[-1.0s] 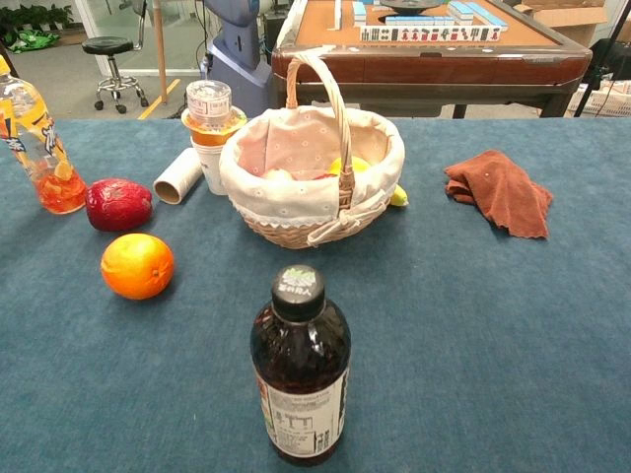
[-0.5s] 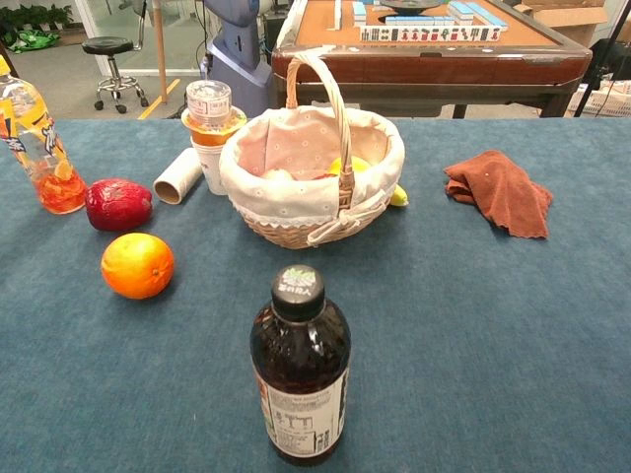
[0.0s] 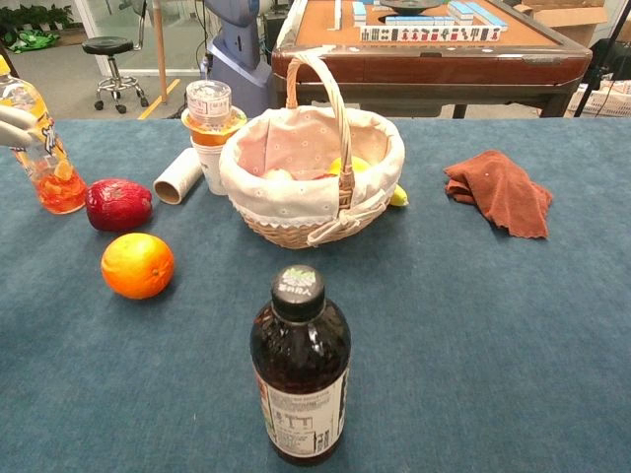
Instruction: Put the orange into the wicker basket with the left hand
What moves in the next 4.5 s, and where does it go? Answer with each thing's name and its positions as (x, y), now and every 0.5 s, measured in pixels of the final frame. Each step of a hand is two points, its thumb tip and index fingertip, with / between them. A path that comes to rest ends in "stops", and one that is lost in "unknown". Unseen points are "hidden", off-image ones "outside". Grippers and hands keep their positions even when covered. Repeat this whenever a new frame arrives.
orange: (137, 266) (137, 266) (137, 266) (139, 262) (137, 230) (167, 175) (223, 146) (264, 148) (288, 162) (282, 175)
left robot hand: (0, 236)/(30, 141) (52, 279)/(147, 189) (108, 286)/(195, 220) (117, 293)/(192, 238) (122, 267)/(182, 211) (159, 218)/(206, 151) (217, 190)/(260, 120) (246, 182)/(290, 104) (198, 163)/(240, 58) (71, 175)/(106, 67)

